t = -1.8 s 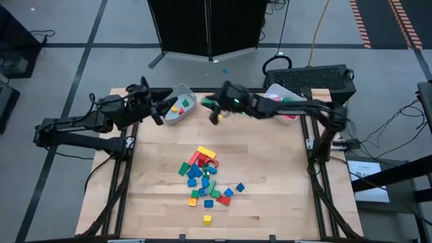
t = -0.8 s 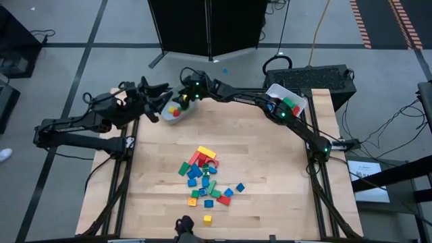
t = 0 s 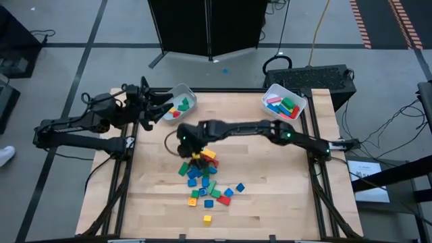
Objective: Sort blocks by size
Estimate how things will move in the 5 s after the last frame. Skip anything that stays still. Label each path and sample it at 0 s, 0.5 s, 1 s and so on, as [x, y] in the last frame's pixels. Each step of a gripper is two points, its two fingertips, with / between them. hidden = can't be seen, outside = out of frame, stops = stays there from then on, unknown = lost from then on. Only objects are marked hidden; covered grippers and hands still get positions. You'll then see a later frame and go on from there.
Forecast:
green rectangular block: [184, 169] [184, 169] [184, 169] [181, 166] [178, 159] [176, 122] [176, 104] [180, 111] stops
red arch block: [212, 162] [212, 162] [212, 162] [215, 161] [215, 161] [215, 161] [215, 161] [215, 161] hidden hidden [239, 132]
robot's left gripper: [171, 95]/[171, 103] [147, 89]/[154, 94] [145, 105]/[150, 110] [147, 107]/[153, 112] [147, 107]/[153, 113] [147, 107]/[153, 113] [147, 108]/[153, 114] [147, 110]/[153, 116] stops
robot's right gripper: [187, 166]/[181, 155] [182, 171]/[176, 161] [183, 169]/[177, 159] [184, 166]/[180, 159] [181, 157]/[179, 153] [177, 100]/[179, 96] [174, 104]/[180, 94] [198, 151]/[198, 139] [215, 166]/[215, 154] [219, 159]/[219, 158] [242, 121]/[242, 120]

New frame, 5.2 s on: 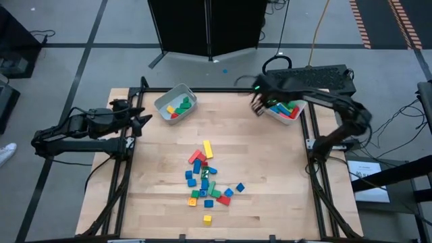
red arch block: [260, 108] [269, 101] [274, 100] [274, 99] [274, 99] [274, 99] [274, 99] [274, 99] hidden hidden hidden
long yellow block: [208, 149] [208, 149] [208, 149] [208, 149] [208, 149] [208, 149] [209, 148] [229, 131] hidden [274, 108] hidden
robot's right gripper: [263, 102]/[264, 101] [276, 96]/[277, 95] [258, 98]/[266, 94] [214, 126]/[221, 121] [198, 145]/[206, 139] [205, 149]/[212, 143] [215, 147]/[217, 144] [240, 119]/[243, 116] [281, 99]/[285, 98] [258, 108]/[269, 104] [241, 166]/[246, 155]

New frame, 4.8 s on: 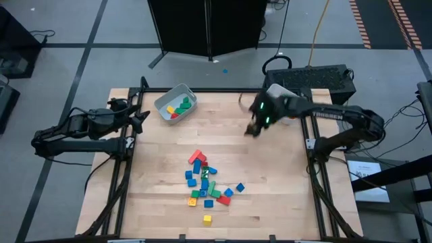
blue cube: [240, 188] [240, 188] [240, 188] hidden hidden hidden [250, 186] hidden hidden hidden hidden
robot's right gripper: [244, 135]/[250, 129] [240, 180]/[242, 167] [237, 192]/[238, 179] [238, 188]/[241, 180] [241, 182]/[241, 182] [240, 180]/[240, 174] [248, 190]/[248, 175] [250, 189]/[250, 181] [246, 181]/[246, 180] [217, 136]/[217, 135] [186, 91]/[186, 91]

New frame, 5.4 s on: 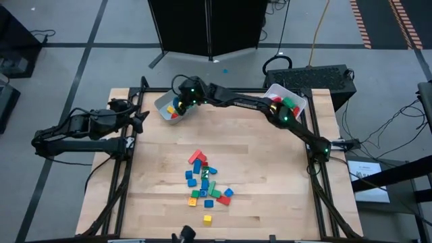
green studded brick: [205, 173] [205, 173] [205, 173] hidden hidden hidden hidden [173, 107] stops
robot's right gripper: [176, 97]/[176, 97] [178, 111]/[179, 106] [197, 168]/[193, 158] [212, 174]/[203, 169] [207, 176]/[199, 170] [207, 174]/[203, 171] [189, 152]/[187, 147] [169, 99]/[171, 95] [171, 95]/[179, 89] [194, 146]/[196, 137] [199, 154]/[201, 145]

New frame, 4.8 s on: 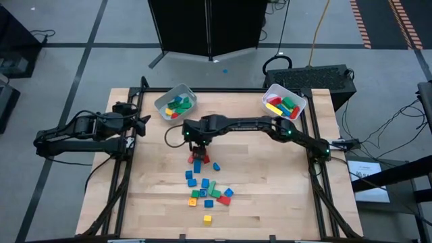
short red block: hidden hidden hidden [178, 92] hidden [184, 99] [184, 99] [184, 99] [184, 99] [184, 99] hidden
robot's right gripper: [195, 151]/[197, 142] [202, 153]/[204, 145] [192, 144]/[194, 140] [173, 95]/[177, 93] [174, 96]/[181, 92] [196, 144]/[200, 137] [200, 153]/[206, 145] [203, 161]/[209, 153] [207, 160]/[210, 157] [184, 133]/[186, 129] [178, 95]/[181, 93]

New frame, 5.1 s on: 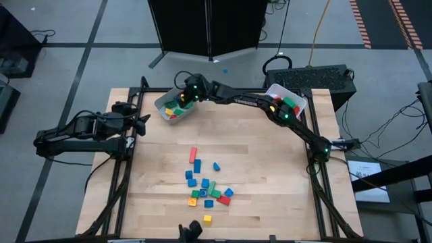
small rounded blue block: [216, 167] [216, 167] [216, 167] [216, 167] hidden hidden hidden [186, 124] [186, 124] hidden hidden
robot's right gripper: [178, 95]/[183, 92] [180, 112]/[186, 107] [207, 155]/[212, 147] [209, 159]/[217, 148] [213, 168]/[220, 158] [217, 170]/[219, 166] [197, 145]/[197, 145] [181, 97]/[181, 97] [187, 127]/[190, 122] [178, 126]/[185, 120] [181, 121]/[189, 116]

